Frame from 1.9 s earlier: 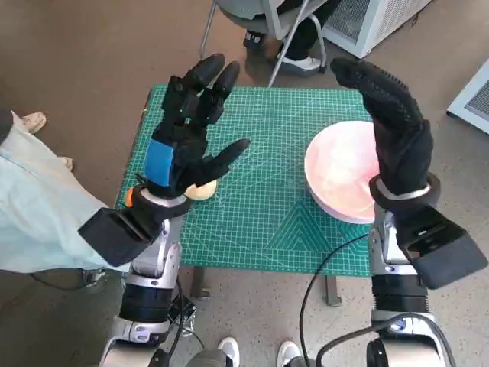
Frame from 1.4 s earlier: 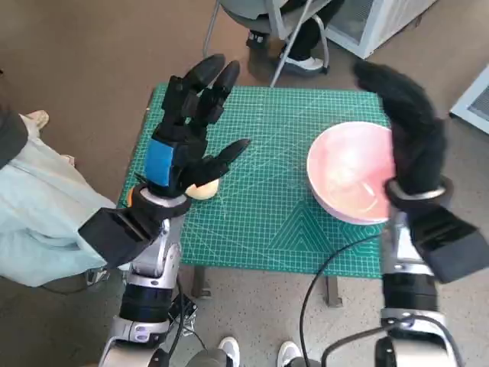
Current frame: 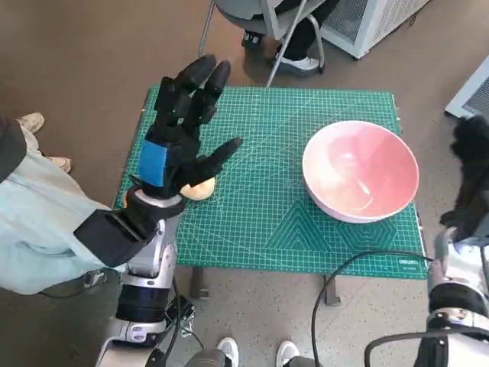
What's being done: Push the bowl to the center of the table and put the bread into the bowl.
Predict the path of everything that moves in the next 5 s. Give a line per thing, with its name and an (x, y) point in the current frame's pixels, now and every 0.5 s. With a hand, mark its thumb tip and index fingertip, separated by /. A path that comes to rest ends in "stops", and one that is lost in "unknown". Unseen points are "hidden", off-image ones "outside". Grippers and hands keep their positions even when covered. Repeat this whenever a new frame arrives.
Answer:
pink bowl: (361, 172) (354, 171) (336, 170) (316, 168) (301, 165) stops
left robot hand: (241, 140)/(213, 57) (237, 142)/(209, 59) (231, 145)/(202, 62) (224, 148)/(194, 66) (215, 153)/(183, 72) (185, 166)/(164, 90) (141, 185)/(141, 115) (127, 205)/(147, 143) (130, 222)/(162, 171) (140, 227)/(175, 187) (145, 222)/(183, 188)
right robot hand: (487, 141)/(475, 119) (474, 141)/(437, 132) (451, 132)/(414, 122) (434, 121)/(397, 111) (415, 109)/(378, 100) (409, 95)/(371, 85) (413, 75)/(372, 63) (408, 86)/(342, 53) (396, 118)/(301, 66) (395, 117)/(301, 70) (396, 122)/(304, 74)

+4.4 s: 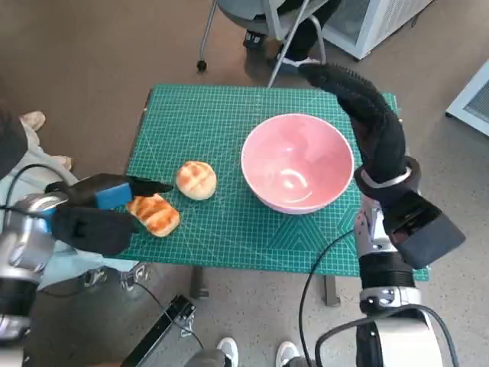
oblong striped bread: (152, 209) (156, 206) (158, 209) (157, 174) (181, 125) (242, 113) (278, 130) (285, 148) (293, 165) (298, 177) (298, 174)
left robot hand: (138, 229)/(173, 187) (145, 222)/(183, 186) (146, 222)/(183, 199) (151, 196)/(183, 162) (171, 154)/(209, 106) (232, 142)/(272, 95) (261, 150)/(299, 108) (246, 151)/(285, 102) (231, 152)/(270, 97) (212, 155)/(248, 97) (195, 165)/(225, 110)
right robot hand: (394, 116)/(301, 69) (396, 121)/(303, 73) (399, 125)/(308, 74) (402, 123)/(311, 75) (404, 122)/(313, 76) (409, 122)/(318, 75) (419, 122)/(326, 74) (425, 125)/(332, 76) (430, 128)/(337, 78) stops

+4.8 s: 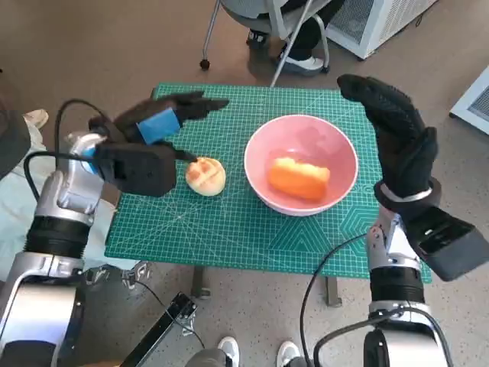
oblong striped bread: (299, 179) (298, 167) stops
round bread bun: (204, 177) (204, 177) (204, 177) (204, 177) (203, 164) (217, 122) (250, 107) (274, 139) (288, 182) (298, 190) (300, 190)
left robot hand: (196, 159)/(228, 102) (192, 174)/(220, 123) (198, 191)/(228, 149) (203, 194)/(228, 162) (200, 181)/(226, 152) (215, 143)/(242, 109) (249, 131)/(278, 95) (266, 146)/(302, 102) (269, 161)/(314, 102) (270, 137)/(290, 63) (251, 116)/(239, 29)
right robot hand: (433, 129)/(339, 80) (432, 128)/(338, 80) (432, 128)/(338, 80) (434, 128)/(339, 79) (434, 130)/(340, 79) (433, 129)/(339, 79) (433, 129)/(338, 79) (437, 131)/(342, 79) (444, 132)/(349, 77) (463, 121)/(363, 64) (473, 107)/(375, 46)

